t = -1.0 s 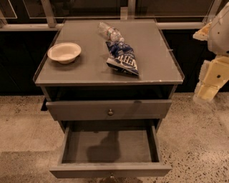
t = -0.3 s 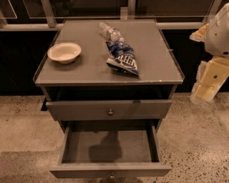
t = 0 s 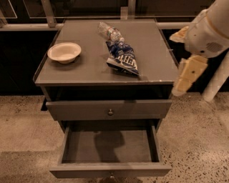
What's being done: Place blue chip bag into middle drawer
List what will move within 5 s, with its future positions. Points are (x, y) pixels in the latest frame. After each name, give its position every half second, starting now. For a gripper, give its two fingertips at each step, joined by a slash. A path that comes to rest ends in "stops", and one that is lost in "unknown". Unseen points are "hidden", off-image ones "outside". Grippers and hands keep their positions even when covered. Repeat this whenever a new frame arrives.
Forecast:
blue chip bag: (122, 58) (122, 58) (122, 58) (122, 58) (122, 58) (121, 57) (116, 56) (116, 59) (116, 60) (116, 61) (120, 68)
robot gripper: (170, 38)/(176, 93) (139, 36)/(151, 81) (123, 29)/(137, 69) (124, 33)/(137, 73) (126, 43)/(137, 82) (121, 48)/(131, 82) (112, 51)/(121, 77) (112, 55)/(118, 72) (111, 58)/(116, 69) (112, 58)/(116, 68) (118, 62)/(122, 70)

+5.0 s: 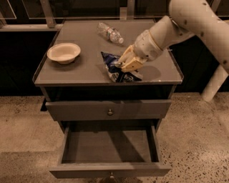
blue chip bag: (120, 68) (123, 79) (125, 86) (127, 94) (133, 113) (138, 130) (137, 136) (136, 140) (133, 143) (132, 145) (132, 145)
robot gripper: (118, 62)/(122, 70) (123, 72)/(126, 80) (125, 80)/(128, 90) (126, 91)/(129, 100) (133, 110)/(135, 118) (139, 126)/(140, 133) (138, 131)/(139, 138) (137, 135)/(137, 141) (135, 137)/(134, 143) (134, 139)/(133, 144) (134, 139)/(133, 145)

